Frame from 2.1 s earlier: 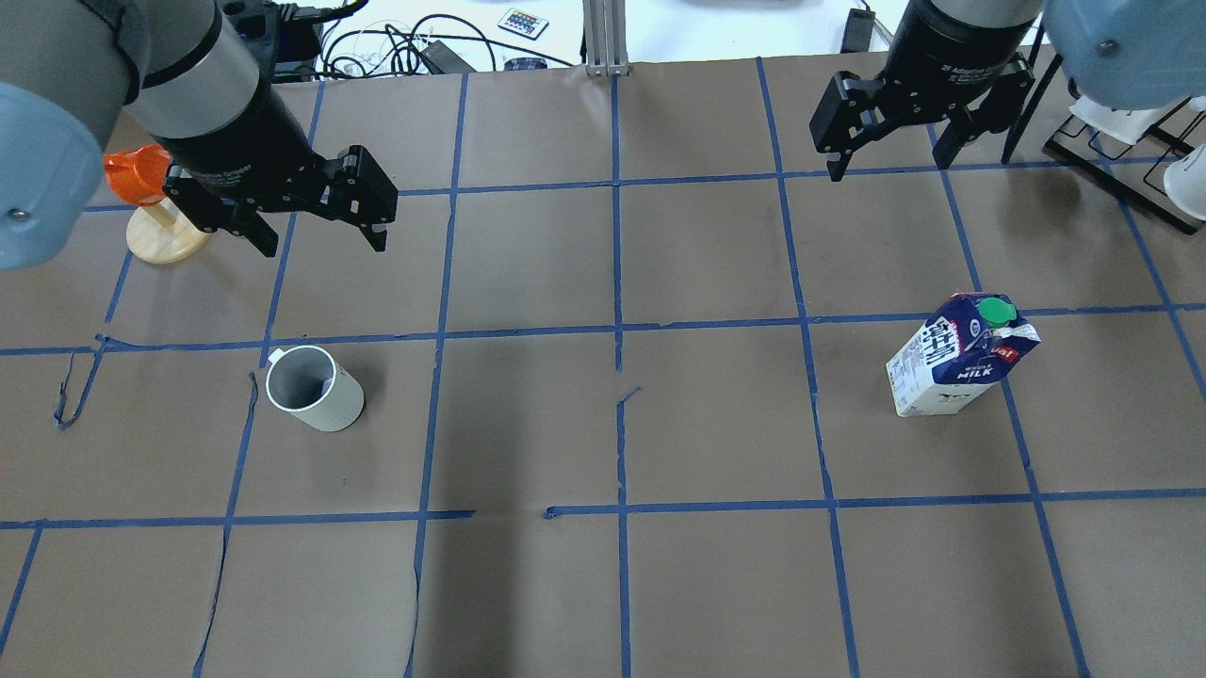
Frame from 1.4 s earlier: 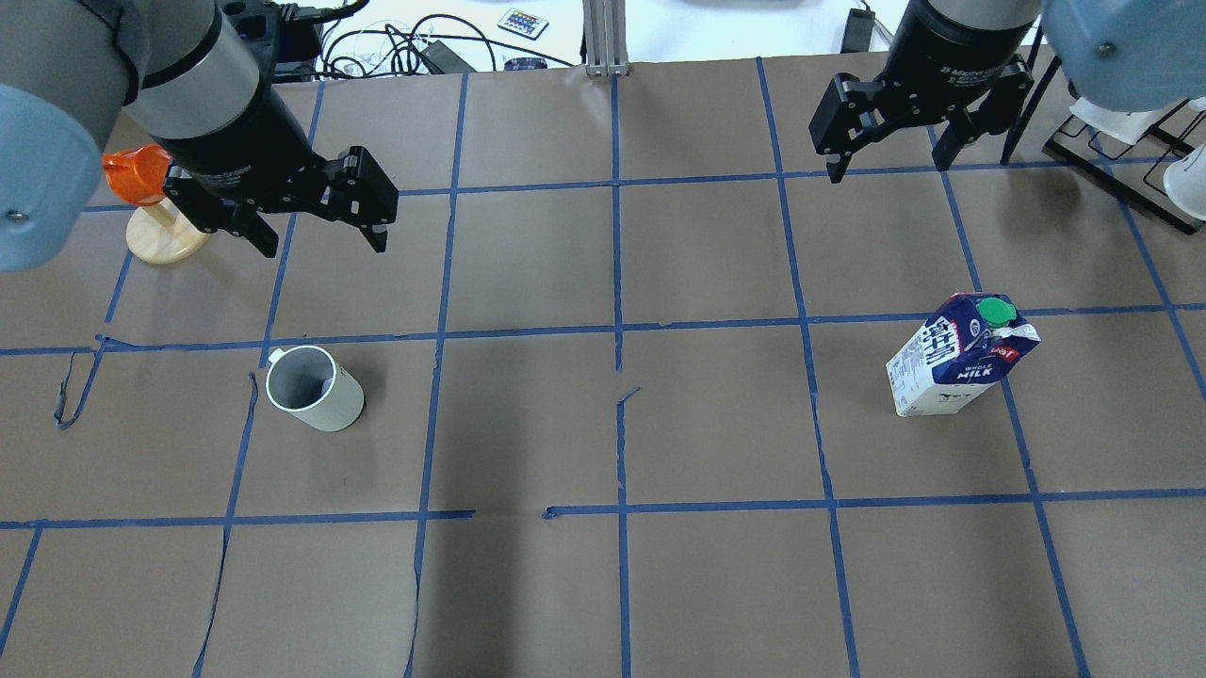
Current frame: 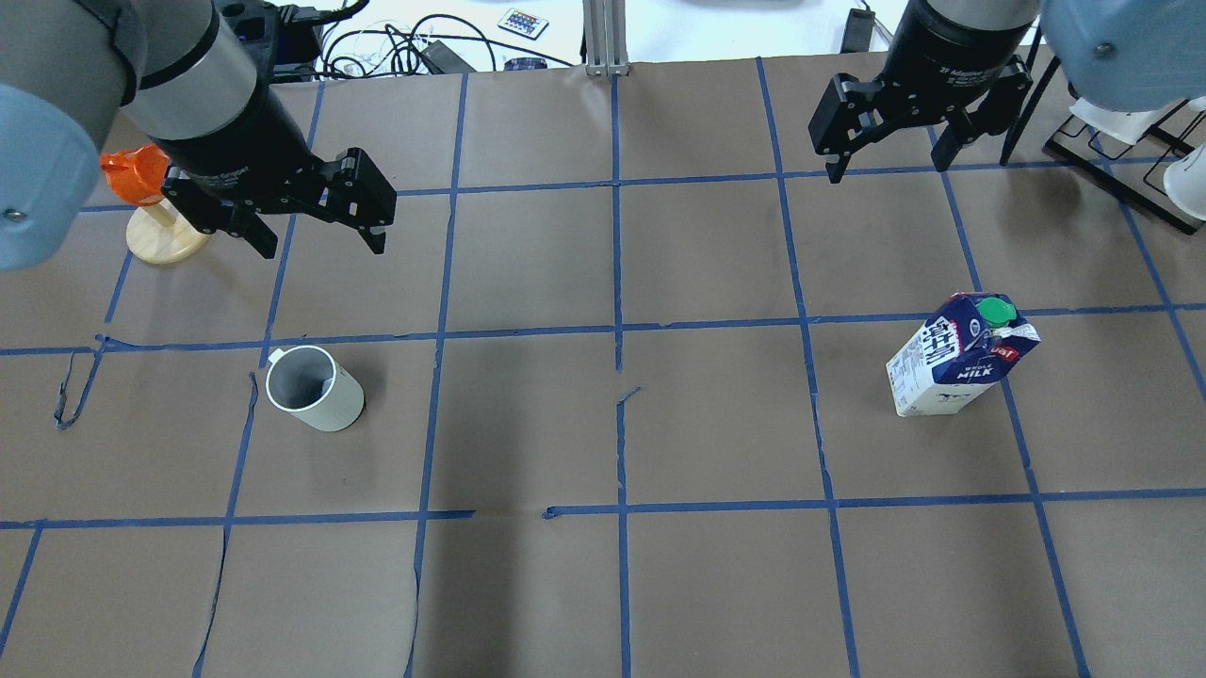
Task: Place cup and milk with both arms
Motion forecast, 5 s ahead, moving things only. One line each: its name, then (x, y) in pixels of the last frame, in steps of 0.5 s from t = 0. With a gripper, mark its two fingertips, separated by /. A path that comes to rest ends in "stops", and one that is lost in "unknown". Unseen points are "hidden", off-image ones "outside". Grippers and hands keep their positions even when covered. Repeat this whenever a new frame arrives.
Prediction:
white mug: (315, 388) (315, 388) (315, 388) (315, 388) (315, 388) (315, 388) (315, 388) (315, 388) (317, 386) (366, 371) (472, 371)
robot's left gripper: (277, 250)/(377, 244) (278, 249)/(377, 245) (277, 251)/(376, 246) (277, 252)/(376, 247) (279, 279)/(375, 274) (299, 348)/(379, 348) (314, 355)/(382, 370) (305, 382)/(368, 391) (334, 391)/(346, 392) (369, 363)/(372, 363) (516, 345)/(520, 344)
robot's right gripper: (835, 174)/(933, 164) (835, 174)/(933, 164) (835, 175)/(932, 164) (840, 175)/(937, 165) (840, 184)/(937, 175) (856, 183)/(952, 174) (947, 211)/(1039, 204) (946, 285)/(1030, 282) (938, 323)/(1018, 320) (938, 328)/(1017, 325) (965, 337)/(997, 335)

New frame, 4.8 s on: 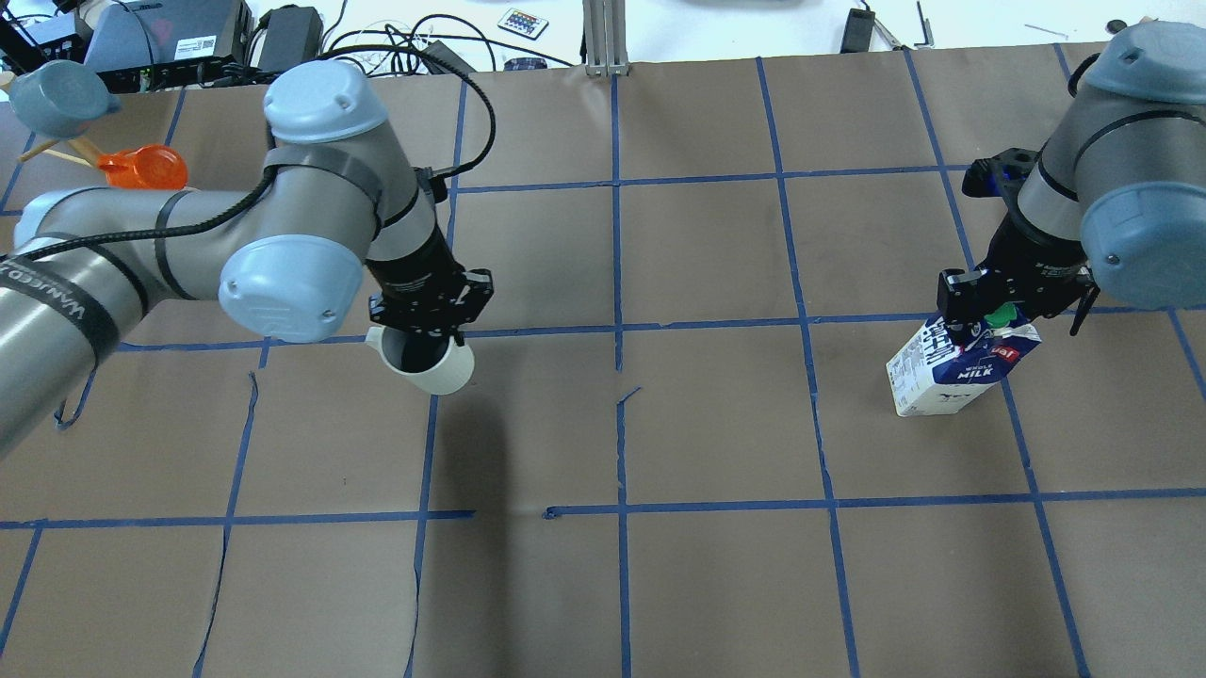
white mug: (424, 354) (552, 399) (601, 435) (615, 435) stops
milk carton with green cap: (959, 356) (962, 338) (878, 311) (848, 314) (798, 339) (746, 367) (701, 398) (692, 413) stops
robot's left gripper: (452, 342)/(455, 341) (596, 382)/(600, 381) (633, 420)/(637, 419) (624, 426)/(655, 420) (571, 355)/(654, 340) (423, 282)/(516, 275) (295, 235)/(396, 223) (280, 202)/(381, 189) stops
robot's right gripper: (953, 335)/(1005, 333) (965, 315)/(994, 314) (880, 286)/(906, 285) (843, 290)/(868, 289) (813, 302)/(838, 301) (737, 342)/(763, 342) (684, 382)/(710, 384) (678, 392)/(703, 391) (685, 400)/(712, 399) (665, 307)/(751, 303) (778, 184)/(872, 181)

